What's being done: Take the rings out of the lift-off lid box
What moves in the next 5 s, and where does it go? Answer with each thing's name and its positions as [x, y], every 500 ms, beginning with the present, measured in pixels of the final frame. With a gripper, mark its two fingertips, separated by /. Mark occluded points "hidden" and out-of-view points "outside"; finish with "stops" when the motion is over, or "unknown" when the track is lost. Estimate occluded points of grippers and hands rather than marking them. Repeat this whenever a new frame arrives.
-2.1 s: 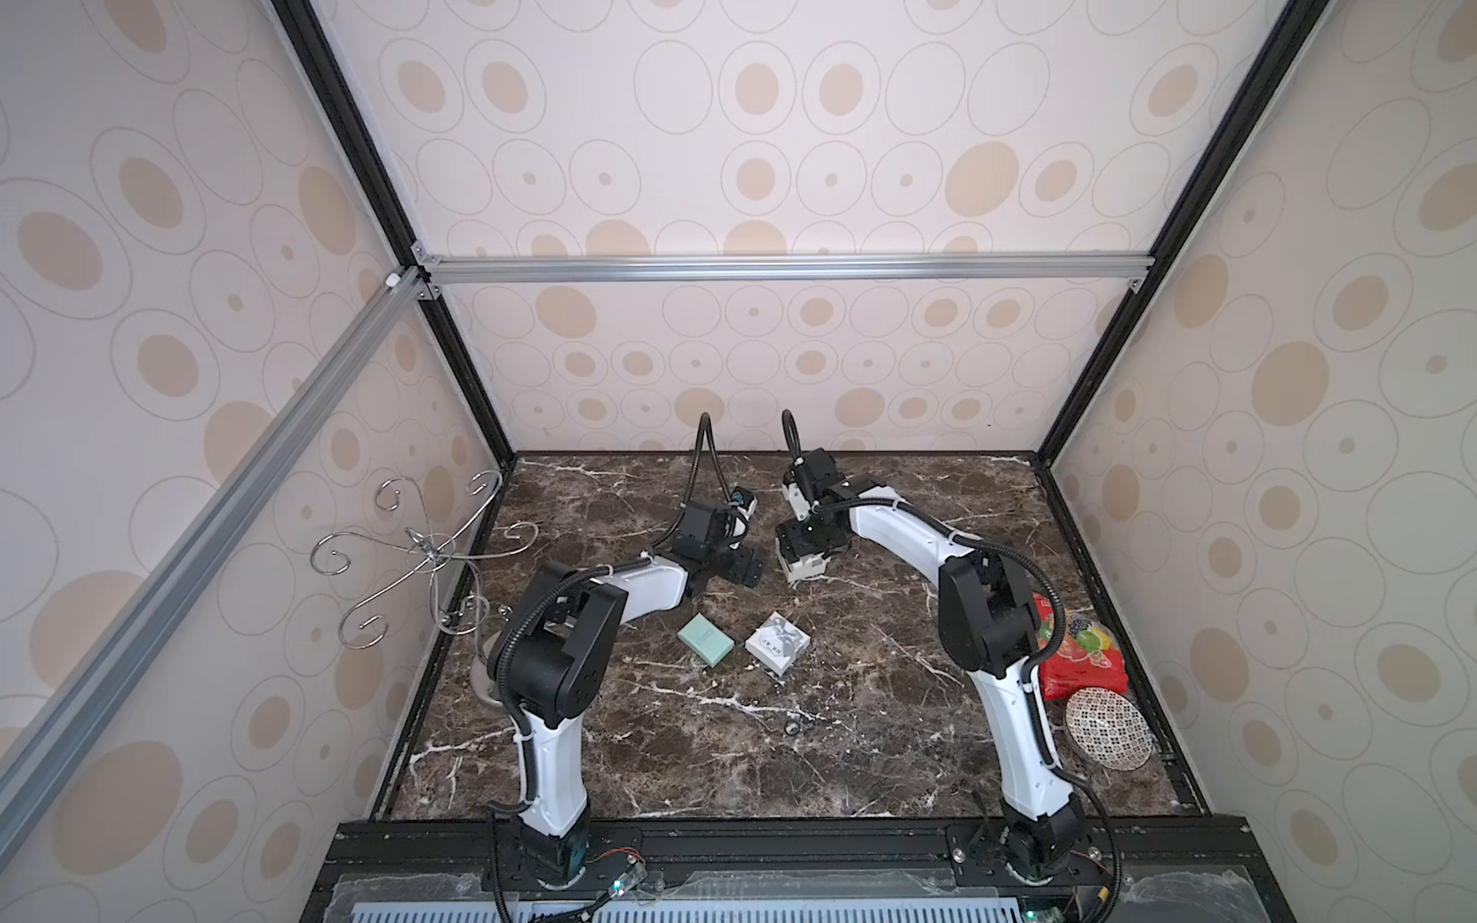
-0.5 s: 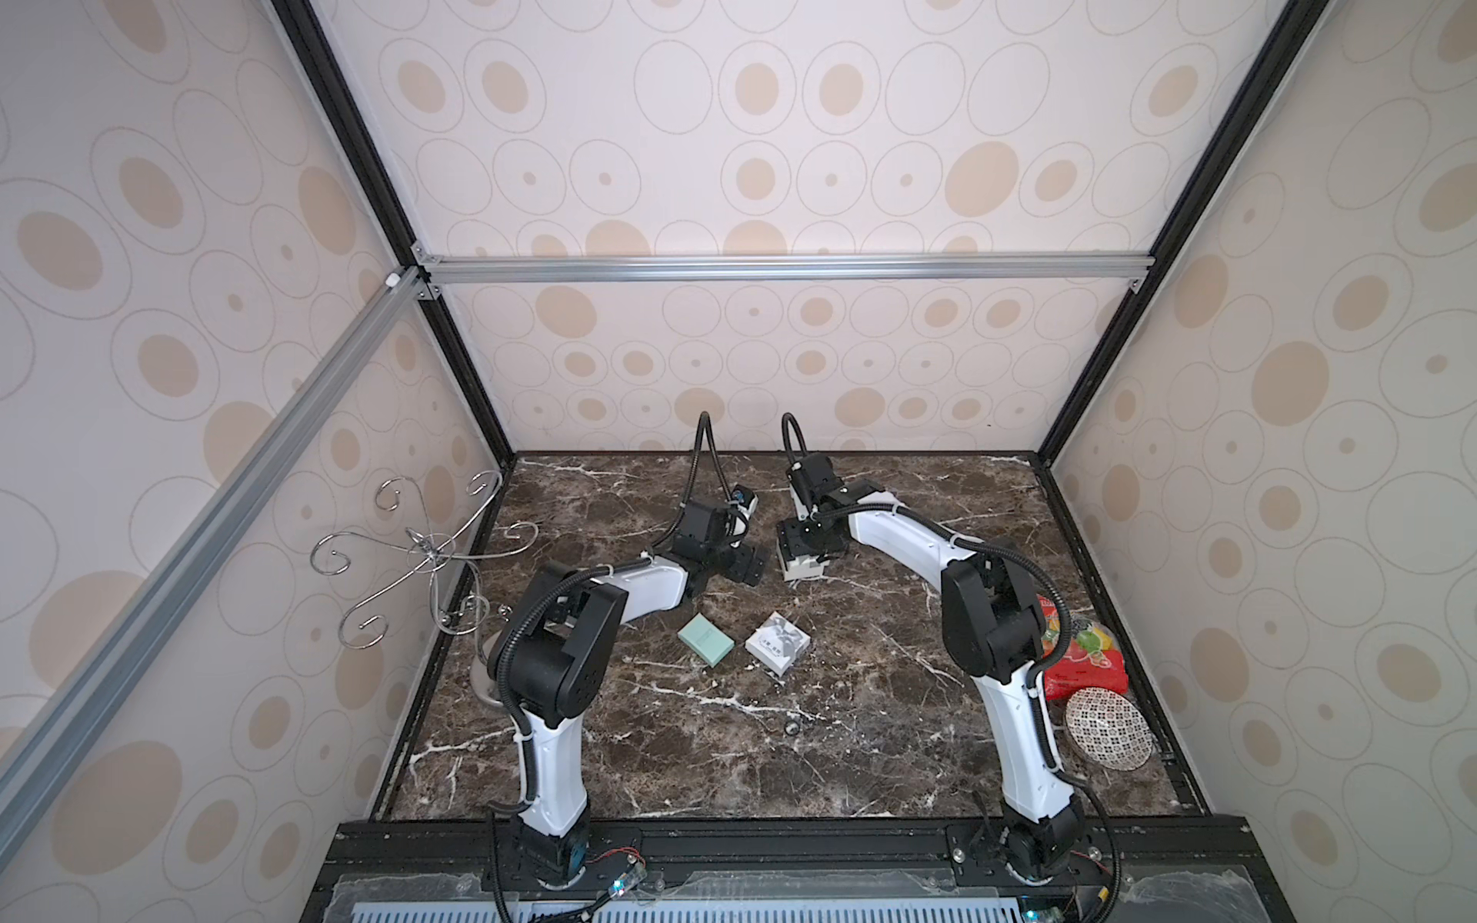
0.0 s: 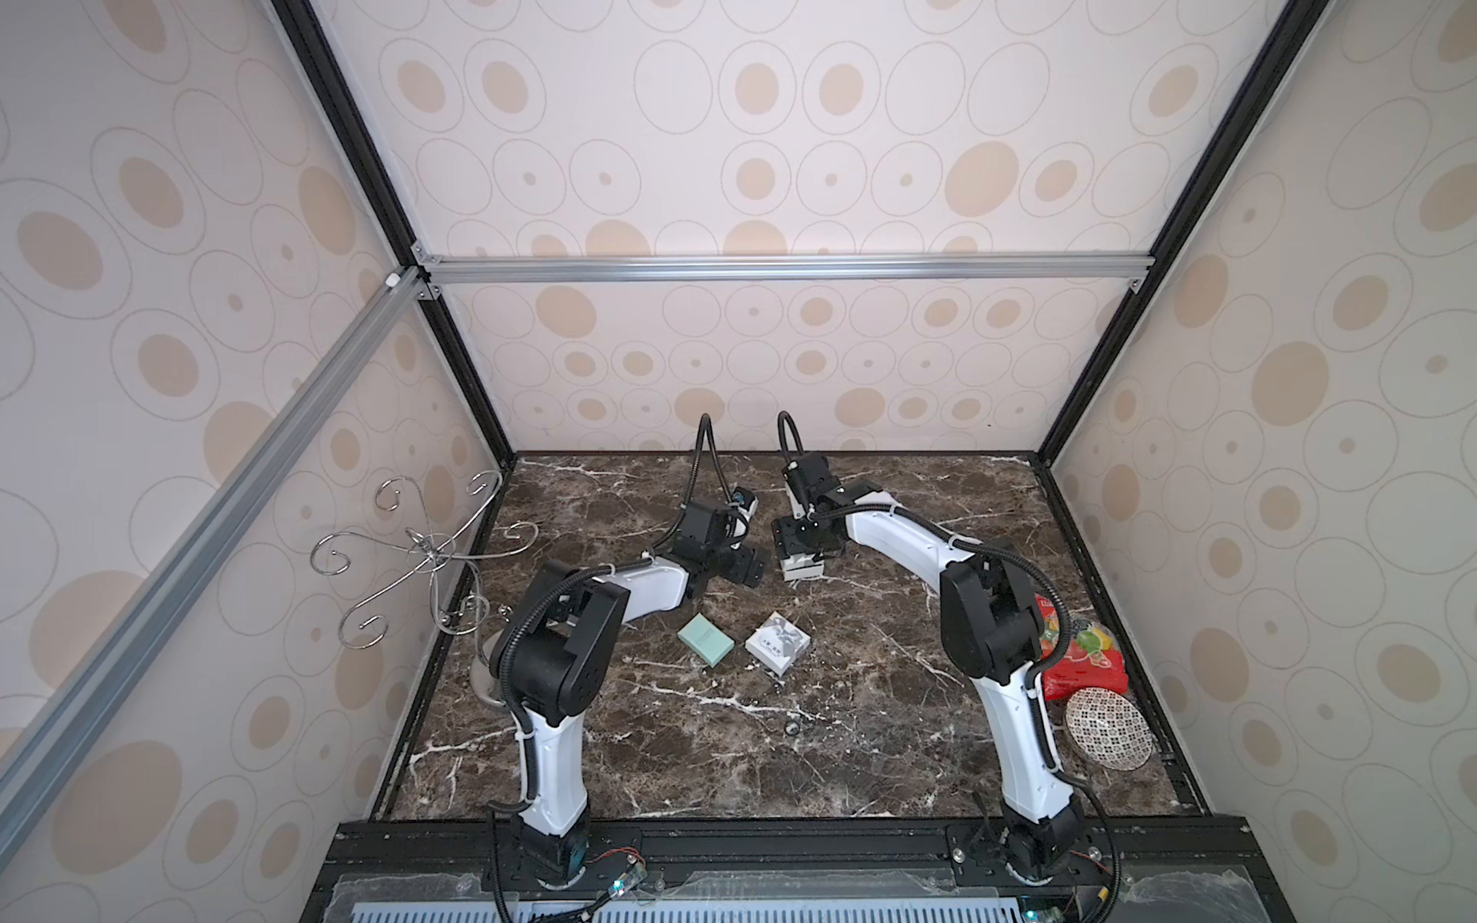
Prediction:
robot's right gripper: [778, 547]/[812, 541] [779, 546]/[814, 540] [779, 548]/[814, 542] [779, 548]/[816, 542] [774, 549]/[820, 541] [790, 536]/[839, 530] [806, 542]/[854, 536] [812, 549]/[860, 545] [814, 551]/[861, 547] [810, 537]/[858, 533] [814, 538]/[860, 535]

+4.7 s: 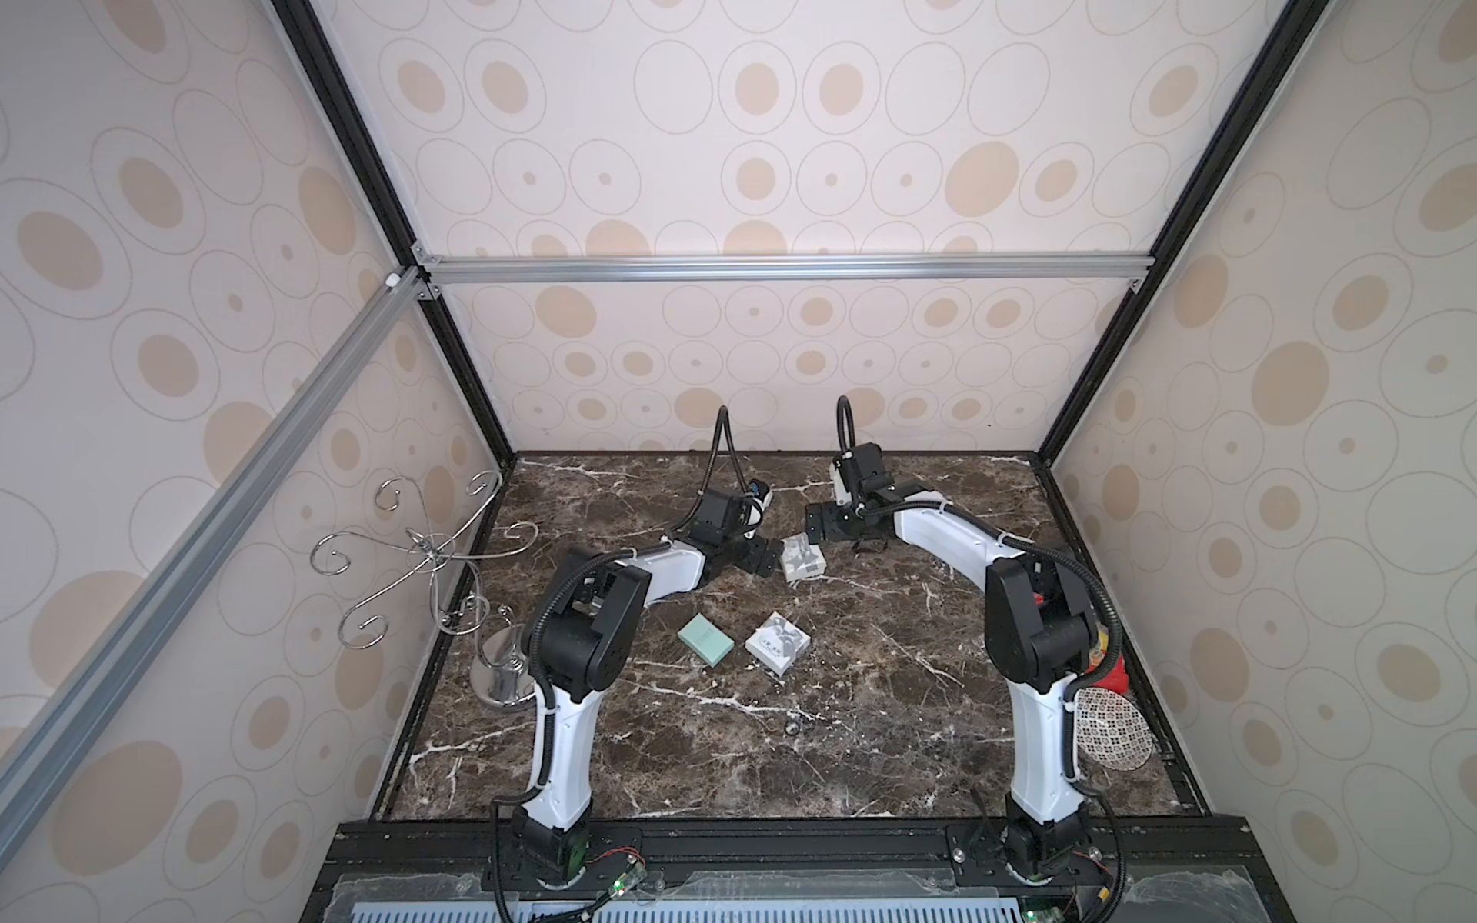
white box lid with silver bow: [778, 641] [778, 641] [778, 641] [778, 641] [778, 641] [778, 641] [778, 641] [778, 641] [778, 641] [785, 637] [810, 618]
white box base with grey insert: [778, 648] [778, 648] [778, 648] [778, 648] [778, 648] [778, 648] [778, 648] [778, 648] [778, 648] [785, 641] [808, 623]
robot's left gripper: [740, 530]/[782, 548] [740, 529]/[782, 548] [740, 530]/[782, 548] [740, 531]/[782, 550] [736, 526]/[779, 544] [706, 536]/[754, 557] [701, 555]/[748, 577] [701, 557]/[748, 578] [701, 557]/[748, 578] [703, 553]/[750, 575] [716, 543]/[761, 567]
robot's right gripper: [809, 528]/[856, 525] [815, 541]/[861, 538] [816, 546]/[863, 544] [816, 546]/[862, 544] [811, 544]/[857, 536] [770, 623]/[799, 586] [770, 658]/[798, 618] [766, 658]/[797, 621] [767, 653]/[793, 625] [774, 653]/[800, 628] [796, 631]/[822, 618]

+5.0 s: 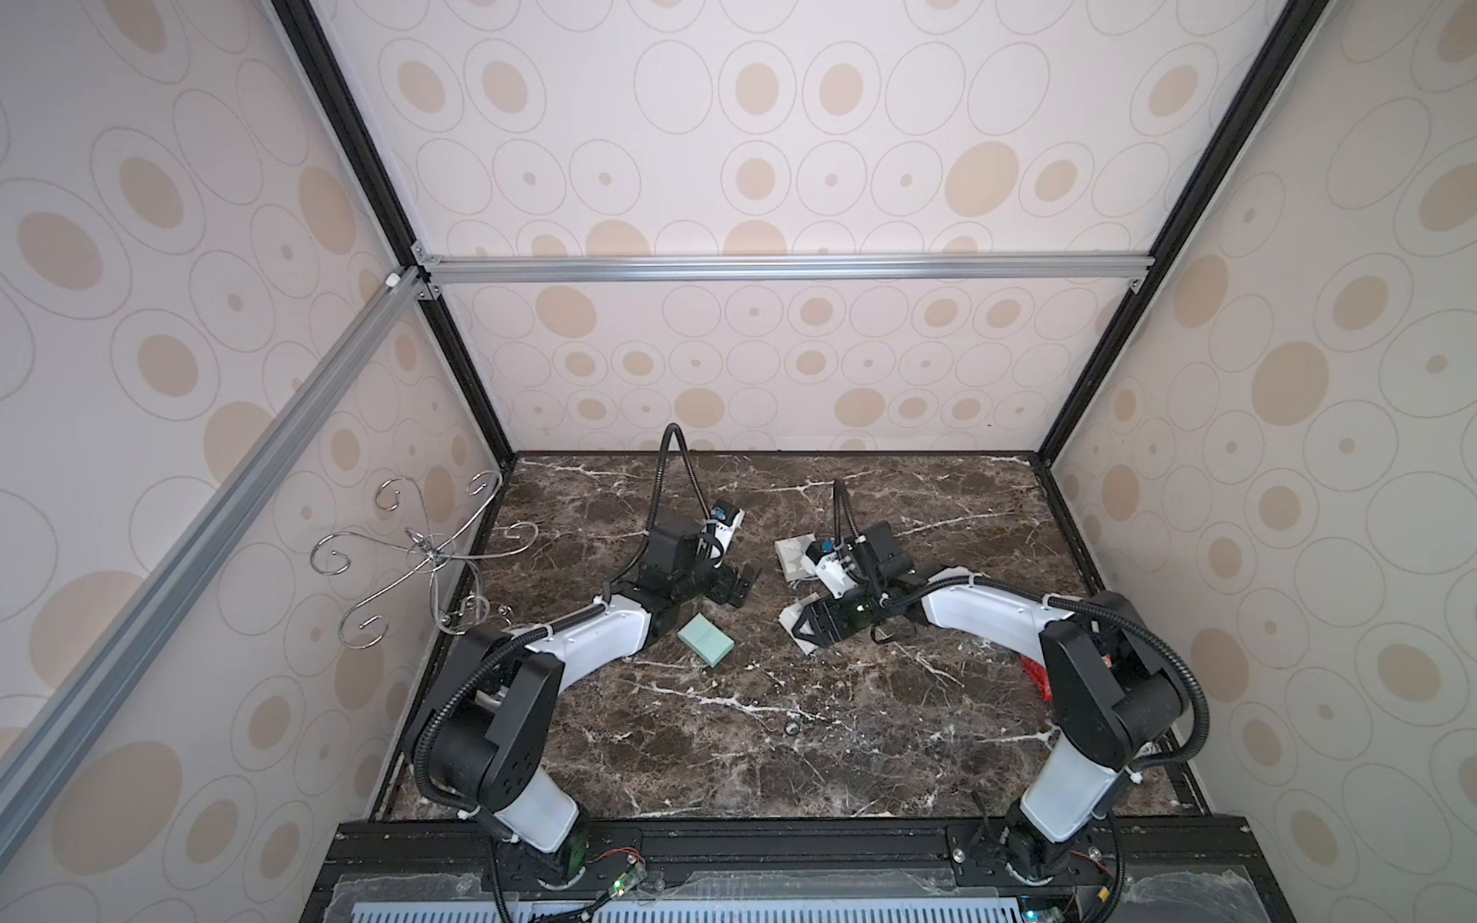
white box lid with silver bow: [810, 618] [823, 591] [821, 582] [816, 576] [815, 575] [815, 575] [815, 575] [815, 575] [817, 575] [835, 556] [875, 566]
white box base with grey insert: [808, 623] [816, 595] [811, 585] stops
robot's left gripper: [716, 543]/[761, 567] [736, 559]/[773, 599] [776, 570]/[801, 625] [779, 570]/[805, 622] [783, 564]/[808, 612] stops
robot's right gripper: [796, 631]/[822, 618] [810, 594]/[830, 593] [806, 584]/[822, 586] [804, 578]/[818, 581] [803, 575]/[815, 578] [802, 575]/[813, 578] [802, 577]/[812, 581] [801, 577]/[812, 581] [804, 575]/[815, 580] [819, 561]/[830, 566] [861, 564]/[889, 565]

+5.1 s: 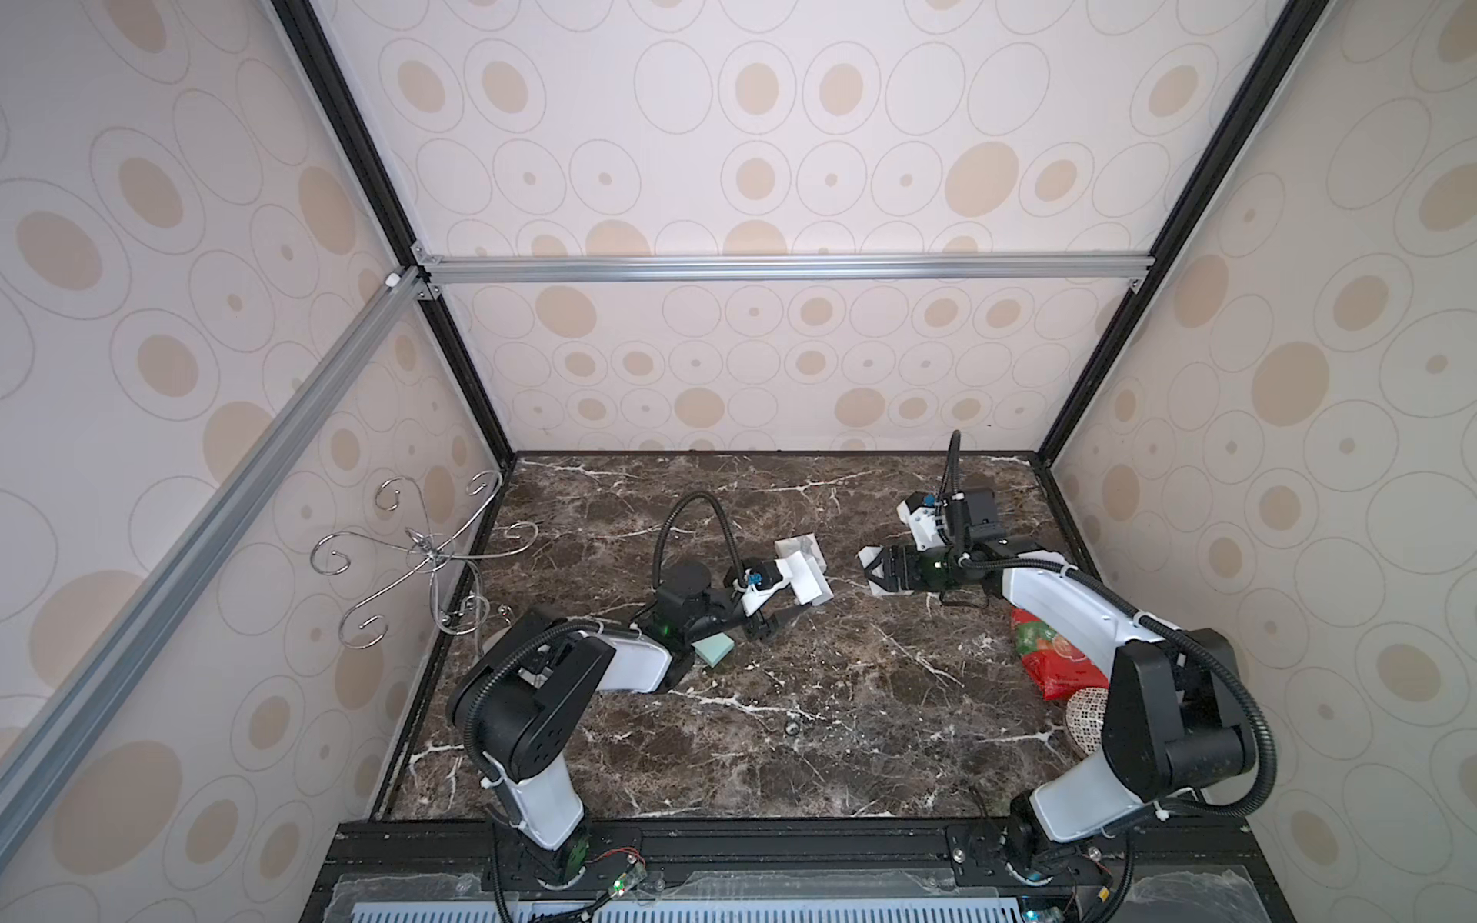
white box lid with silver bow: [884, 570] [895, 595] stops
white box base with grey insert: [803, 577] [803, 577] [804, 579] [805, 581] [806, 581] [807, 580] [812, 584] [830, 607] stops
robot's left gripper: [792, 569]/[809, 604] [794, 568]/[811, 604] [795, 568]/[812, 605] [797, 571]/[813, 608] [798, 572]/[813, 609] [799, 569]/[814, 607] [797, 564]/[817, 613] [775, 546]/[808, 595] [759, 562]/[796, 601] stops
robot's right gripper: [867, 572]/[898, 573] [871, 598]/[909, 595] [869, 590]/[912, 586] [842, 564]/[855, 563] [834, 566]/[839, 567] [826, 574]/[830, 576] [824, 580]/[824, 580] [852, 598]/[852, 598] [854, 610]/[854, 610] [845, 610]/[845, 610] [842, 606]/[847, 605]

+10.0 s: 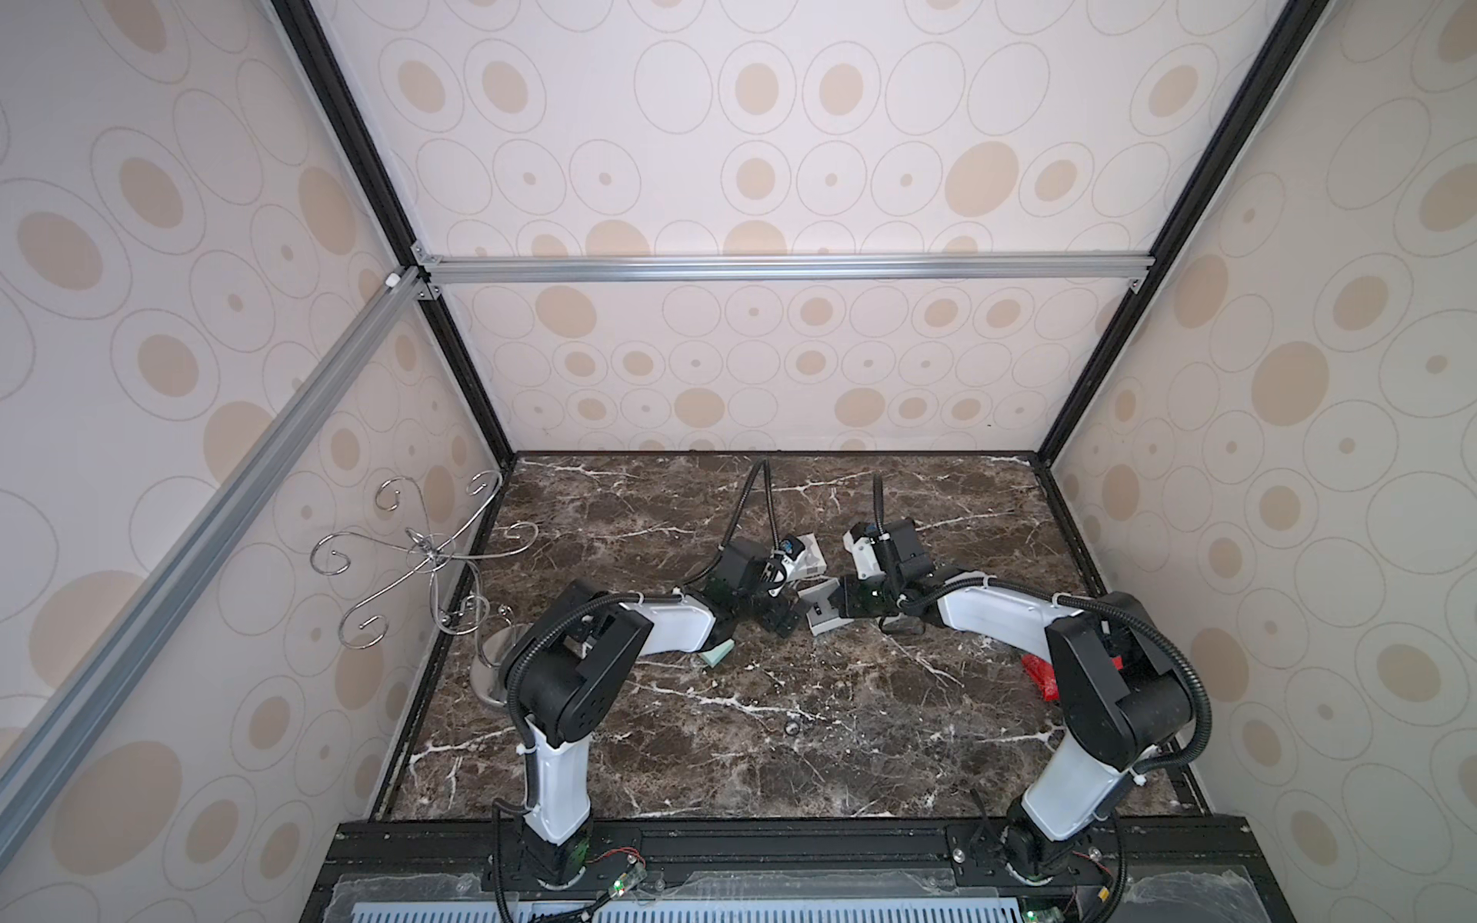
small silver ring: [831, 602] [830, 601] [829, 599] [831, 593] [841, 591] [829, 669] [813, 715] [797, 726] stops
robot's right gripper: [833, 599]/[835, 599] [833, 598]/[835, 599] [834, 596]/[836, 597] [835, 593]/[837, 594] [845, 587]/[847, 588] [838, 658]/[839, 658] [820, 721]/[821, 721] [814, 722]/[816, 722] [820, 724]/[832, 721] [825, 627]/[864, 616] [818, 616]/[831, 613]

